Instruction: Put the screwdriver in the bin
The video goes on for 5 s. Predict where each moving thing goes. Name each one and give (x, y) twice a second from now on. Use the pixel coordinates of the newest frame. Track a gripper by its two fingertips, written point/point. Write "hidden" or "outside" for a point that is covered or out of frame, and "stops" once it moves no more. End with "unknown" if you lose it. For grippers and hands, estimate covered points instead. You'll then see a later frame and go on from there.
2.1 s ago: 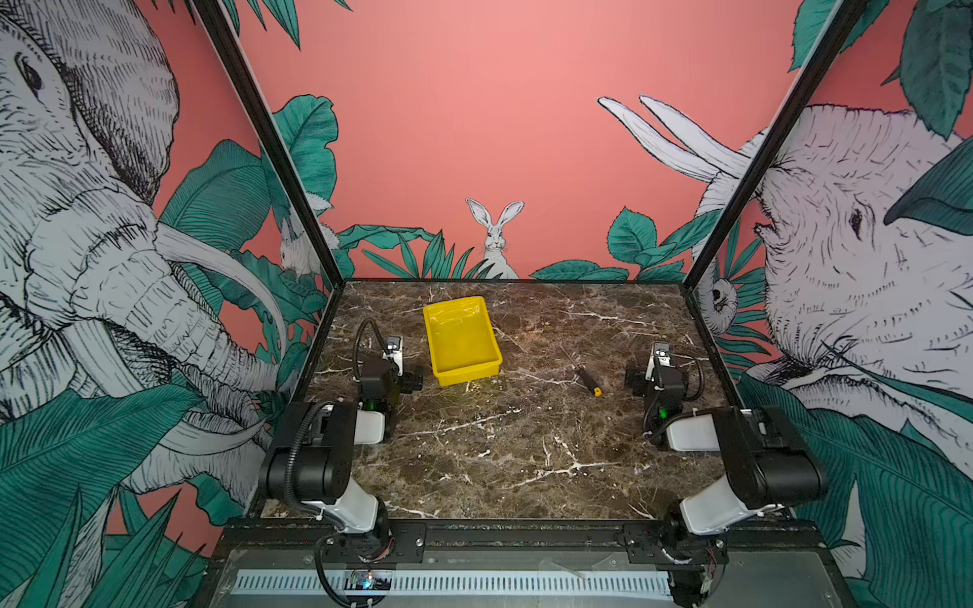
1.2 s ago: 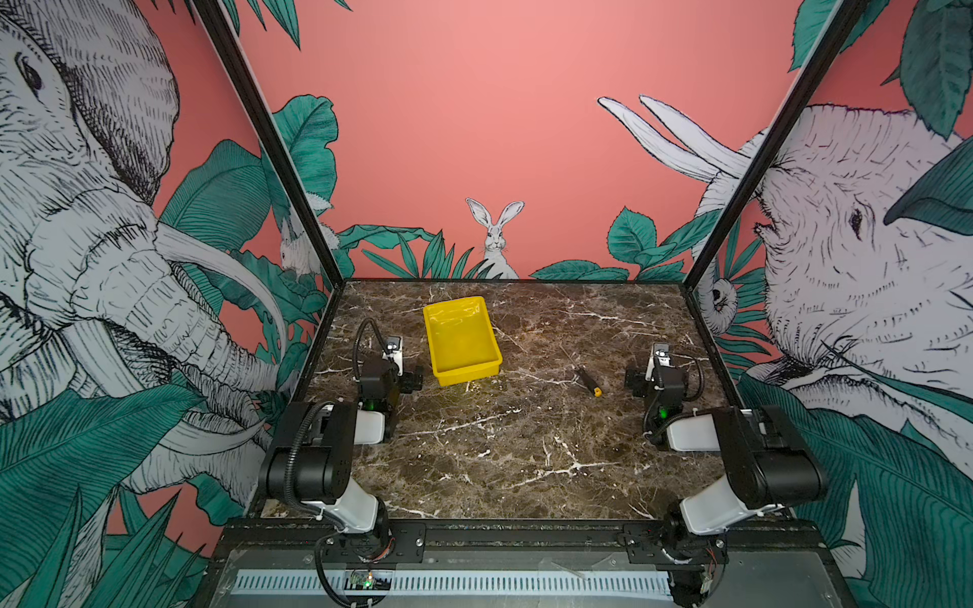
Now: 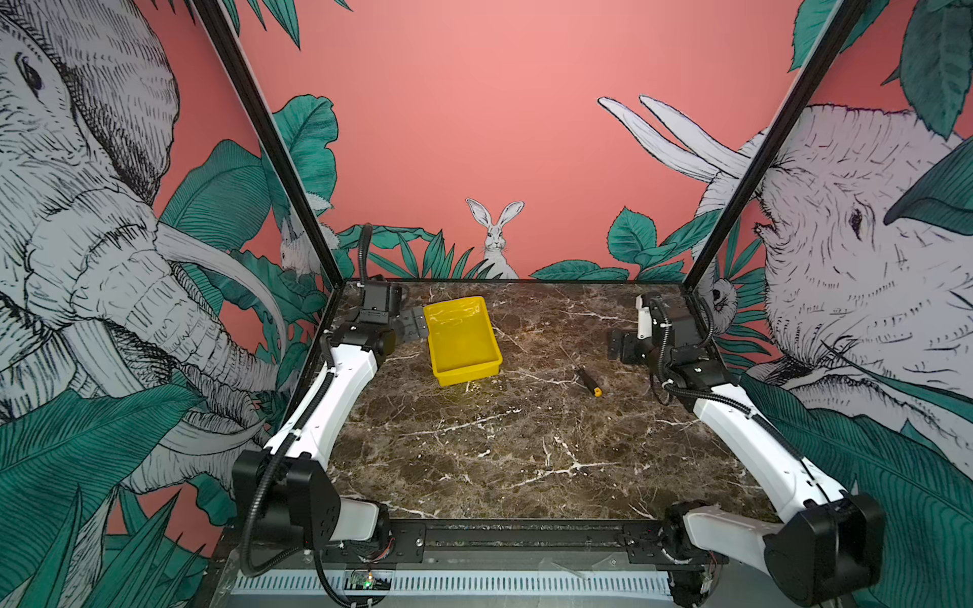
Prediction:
yellow plastic bin: (462, 340) (462, 340) (462, 340) (465, 341) (479, 350) (499, 376) stops
left gripper: (380, 304)/(395, 304) (407, 325)/(424, 327) (421, 338)/(434, 337) (429, 341)/(435, 341) (445, 350)/(452, 350) (464, 374)/(470, 374) (466, 375)/(474, 375) (467, 332)/(484, 336) (439, 317)/(458, 321) (413, 313)/(431, 316) (403, 310)/(421, 312)
right gripper: (640, 319)/(655, 318) (620, 348)/(637, 344) (625, 360)/(642, 356) (629, 363)/(646, 359) (629, 363)/(646, 359) (629, 363)/(646, 359) (629, 363)/(646, 359) (618, 349)/(635, 345) (597, 365)/(613, 358) (582, 380)/(598, 373) (585, 368)/(598, 362)

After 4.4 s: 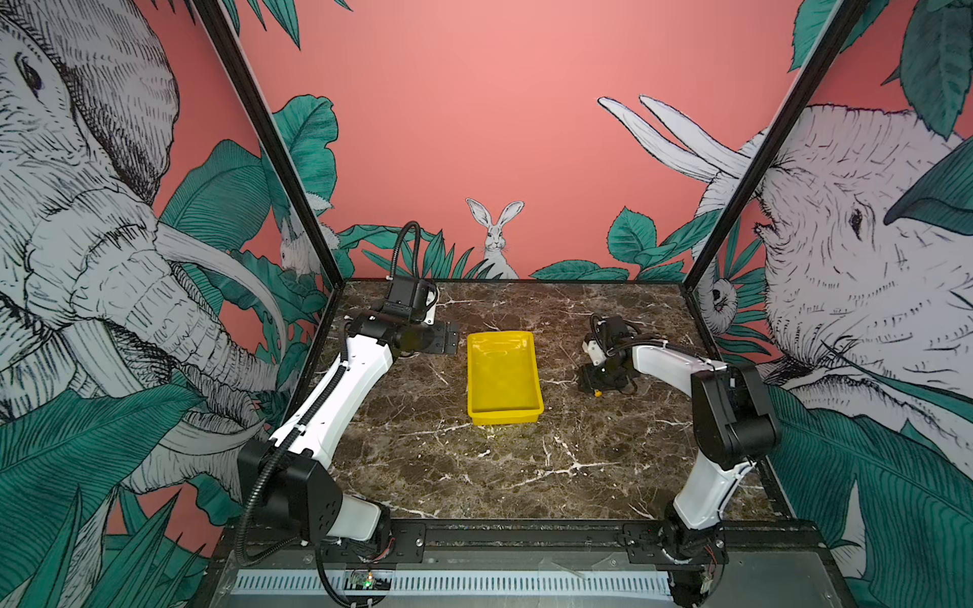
black and orange screwdriver: (585, 377) hidden hidden hidden hidden hidden hidden (508, 382) stops
left gripper: (415, 313)/(433, 316) (405, 311)/(423, 313) (395, 308)/(413, 310) (385, 307)/(403, 308) (376, 306)/(394, 307) (374, 305)/(392, 306) (374, 304)/(392, 306) (373, 303)/(391, 304) (372, 302)/(390, 304) (372, 304)/(389, 306) (380, 319)/(393, 320)
right gripper: (581, 383)/(598, 375) (585, 370)/(598, 364) (588, 358)/(599, 353) (562, 363)/(571, 358) (516, 380)/(525, 374) (506, 386)/(515, 380) (505, 389)/(515, 383) (509, 350)/(524, 342) (558, 325)/(575, 318) (622, 316)/(639, 313) (644, 333)/(658, 330)

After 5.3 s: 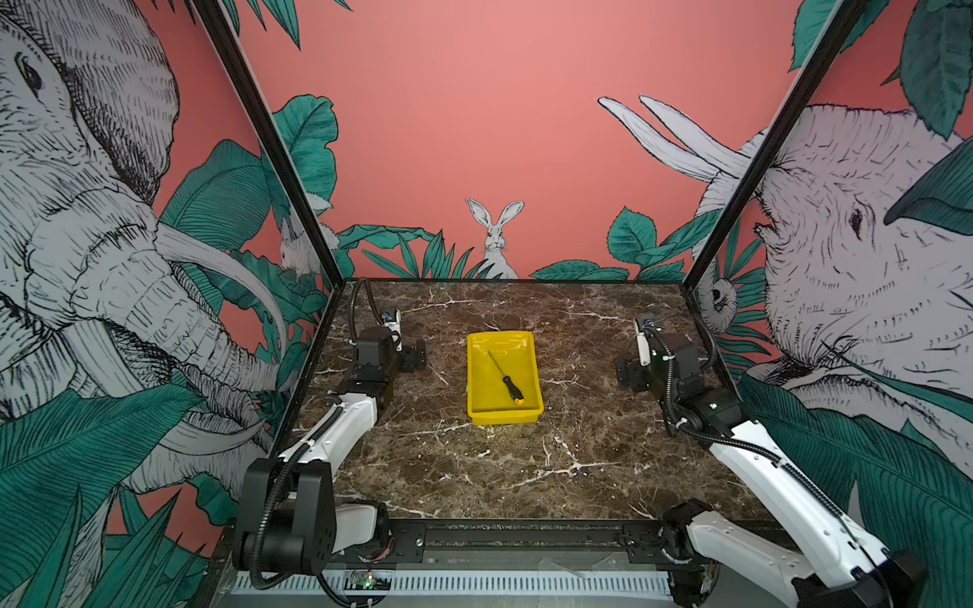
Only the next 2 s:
left gripper: (383, 327)/(394, 327) (384, 335)/(394, 335) (386, 343)/(395, 343) (385, 349)/(394, 349) (385, 351)/(394, 351)

